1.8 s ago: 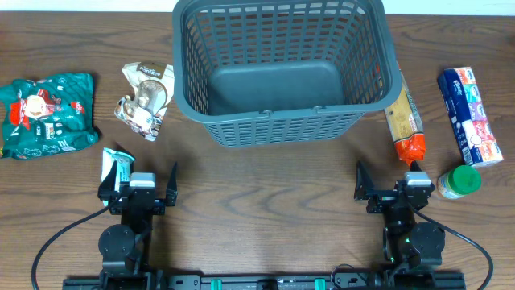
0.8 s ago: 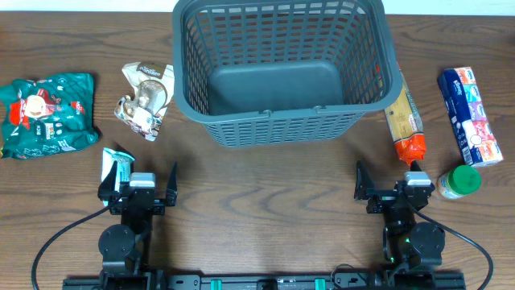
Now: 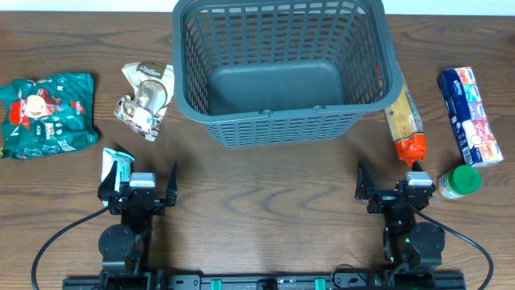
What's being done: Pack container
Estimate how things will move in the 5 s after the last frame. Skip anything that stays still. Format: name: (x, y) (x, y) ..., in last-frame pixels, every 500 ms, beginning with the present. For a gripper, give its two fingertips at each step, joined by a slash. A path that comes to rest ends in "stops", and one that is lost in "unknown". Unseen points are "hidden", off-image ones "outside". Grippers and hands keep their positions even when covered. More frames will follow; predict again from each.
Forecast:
orange-ended spaghetti packet: (403, 114) (403, 114) (403, 114) (403, 114) (403, 114) (403, 114) (403, 114) (403, 114) (404, 113) (406, 109) (407, 99)
right gripper: (360, 161)/(417, 161) (386, 143)/(446, 143) (431, 96)/(488, 96) (459, 73)/(510, 76) (433, 84)/(486, 83) (411, 96)/(459, 92) (383, 111)/(436, 105) (376, 117)/(430, 113) (385, 116)/(432, 115) (391, 115)/(421, 113) (394, 107)/(421, 107)

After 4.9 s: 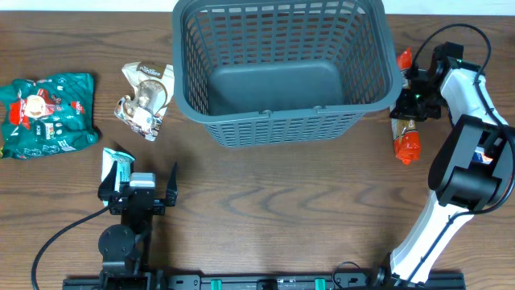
orange-ended spaghetti packet: (406, 106) (415, 74) (425, 43) (378, 49) (318, 66) (299, 86) (290, 109) (287, 114) stops
right gripper: (393, 113)/(418, 113) (401, 83)/(431, 82) (410, 54)/(444, 51) (374, 63)/(398, 51) (327, 82)/(337, 60) (306, 101)/(313, 78) (300, 113)/(306, 95) (334, 75)/(352, 51) (463, 78)/(505, 82) (497, 97)/(513, 101) (468, 105)/(512, 106)

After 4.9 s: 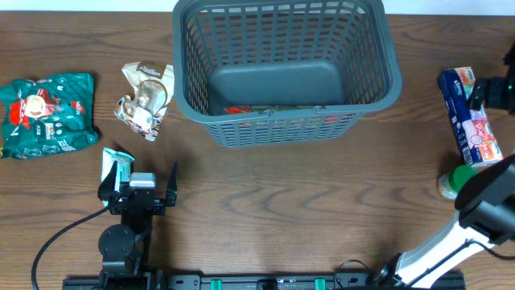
Kleenex tissue multipack: (470, 117) (470, 117) (470, 117) (471, 114) (466, 96) (510, 40) (402, 4) (296, 43) (291, 68) (291, 81) (286, 118)
right gripper: (471, 103)/(513, 105) (456, 111)/(504, 109) (448, 125)/(499, 118) (459, 126)/(492, 120) (455, 106)/(486, 100) (501, 50)/(513, 47) (406, 39)/(418, 12) (310, 71)/(322, 34) (301, 91)/(313, 60) (301, 101)/(311, 72) (295, 114)/(311, 82)

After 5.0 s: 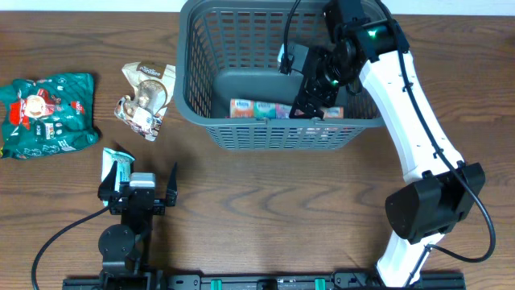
right gripper: (295, 114)/(311, 82) (306, 64)/(320, 28) (402, 71)/(439, 74) (448, 91)/(488, 117) (459, 118)/(491, 157) (470, 146)/(493, 197) (462, 152)/(481, 206) (455, 155)/(473, 206) (452, 159)/(468, 207) (449, 161)/(465, 207) (447, 162)/(461, 205)

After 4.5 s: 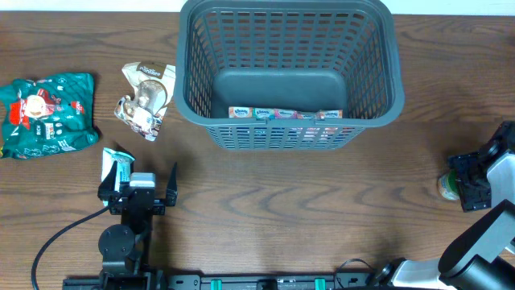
green-lidded jar: (459, 182) (459, 182) (459, 182) (459, 182) (455, 181) (474, 119) (415, 42) (354, 40) (340, 49) (332, 72) (333, 73)
right gripper: (449, 161)/(465, 207) (447, 162)/(461, 205) (445, 163)/(457, 202) (445, 164)/(457, 201) (441, 164)/(453, 199) (455, 108)/(477, 139) (391, 54)/(433, 58) (335, 54)/(372, 53) (320, 53)/(356, 54) (316, 72)/(348, 74) (318, 73)/(349, 75)

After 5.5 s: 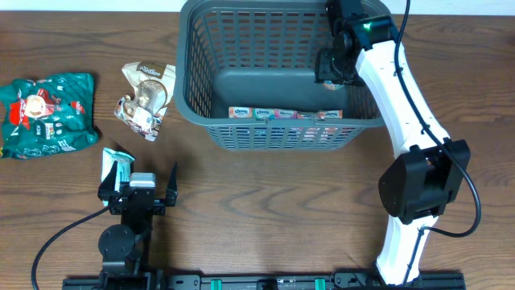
green-lidded jar: (333, 73) (324, 82) stops
left gripper: (114, 162)/(175, 163) (114, 162)/(175, 163) (114, 162)/(175, 163) (114, 162)/(175, 163) (114, 162)/(175, 163) (114, 162)/(175, 163) (118, 162)/(178, 163) (116, 148)/(174, 150) (109, 125)/(164, 128) (102, 101)/(155, 106) (111, 96)/(159, 104)
right gripper: (318, 73)/(349, 75) (316, 66)/(359, 70) (365, 47)/(405, 51) (505, 66)/(513, 77) outside outside outside outside outside outside outside

